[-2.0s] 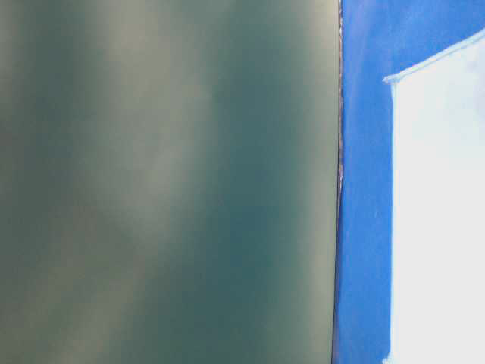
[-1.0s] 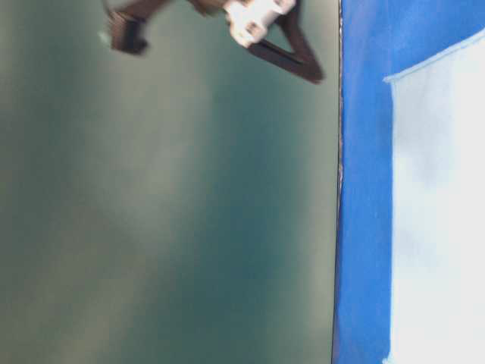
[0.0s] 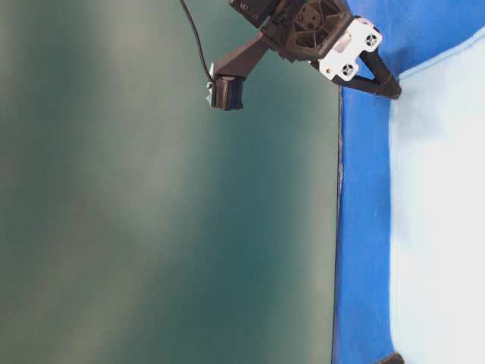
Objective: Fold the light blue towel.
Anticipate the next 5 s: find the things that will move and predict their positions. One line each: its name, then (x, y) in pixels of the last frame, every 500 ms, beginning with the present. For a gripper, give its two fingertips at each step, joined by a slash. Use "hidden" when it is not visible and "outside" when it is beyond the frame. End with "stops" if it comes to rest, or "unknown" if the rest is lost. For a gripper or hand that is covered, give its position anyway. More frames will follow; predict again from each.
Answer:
light blue towel: (440, 209) (432, 210) (428, 209) (428, 202) (465, 186) (473, 175) (473, 175) (473, 175) (473, 177) (474, 184) (474, 186)
left gripper: (397, 354)/(402, 359) (380, 359)/(384, 362) (368, 359)/(373, 362) outside outside outside outside outside outside outside outside
right gripper: (399, 92)/(397, 96) (382, 91)/(380, 96) (375, 88)/(372, 92) (373, 73)/(370, 78) (459, 20)/(456, 27) outside outside (461, 25)/(476, 13) (444, 56)/(449, 49) (467, 57)/(471, 50) (469, 55)/(473, 49)

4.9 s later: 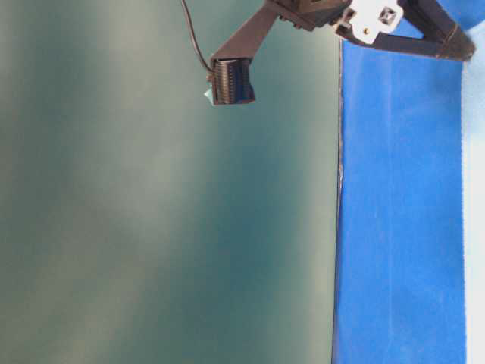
light blue towel: (474, 184) (472, 191) (437, 190) (405, 198) (392, 214) (375, 212) (364, 141) (363, 43) (396, 20) (418, 46) (429, 94)
left gripper: outside outside outside outside outside (292, 274)/(302, 285) (271, 130)/(283, 142) outside outside outside outside
right gripper: (471, 56)/(474, 49) (461, 53)/(465, 47) (388, 47)/(391, 41) (323, 63)/(326, 57) (291, 96)/(295, 90) (264, 138)/(267, 133) (257, 163)/(260, 159) (267, 90)/(270, 85) (314, 78)/(317, 74) (332, 102)/(335, 97) (321, 136)/(325, 132)

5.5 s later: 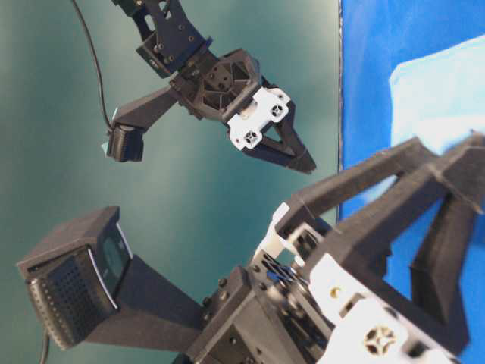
light blue towel: (440, 144) (440, 144) (440, 144) (440, 144) (440, 144) (440, 144) (440, 144) (438, 147) (437, 149) (419, 148) (421, 157)
left gripper: (418, 142)/(480, 138) (292, 237)/(329, 239) (165, 332)/(177, 340) outside outside outside (375, 204)/(381, 209) (404, 200)/(410, 205) (398, 202)/(403, 207) (352, 200)/(358, 205) (358, 221)/(364, 226)
right gripper: (310, 171)/(314, 167) (272, 116)/(277, 111) (233, 61)/(239, 56) outside outside outside (381, 81)/(386, 76) (400, 97)/(404, 91) (396, 98)/(400, 92) (355, 92)/(359, 87) (362, 91)/(366, 87)

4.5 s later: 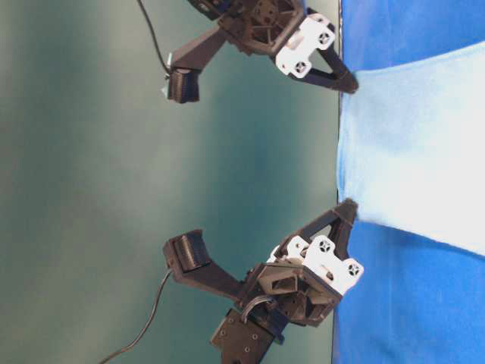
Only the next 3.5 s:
light blue towel: (418, 148) (421, 157) (442, 153) (462, 149) (462, 154) stops
left gripper: (349, 200)/(355, 205) (358, 222)/(365, 227) (410, 242)/(418, 250) (481, 254)/(482, 261) (483, 261)/(483, 296) (407, 259)/(449, 285) (280, 339)/(290, 348) outside
right gripper: (353, 92)/(357, 87) (362, 91)/(366, 87) (415, 65)/(419, 59) (474, 45)/(479, 37) (483, 42)/(483, 33) (470, 49)/(483, 36) outside outside

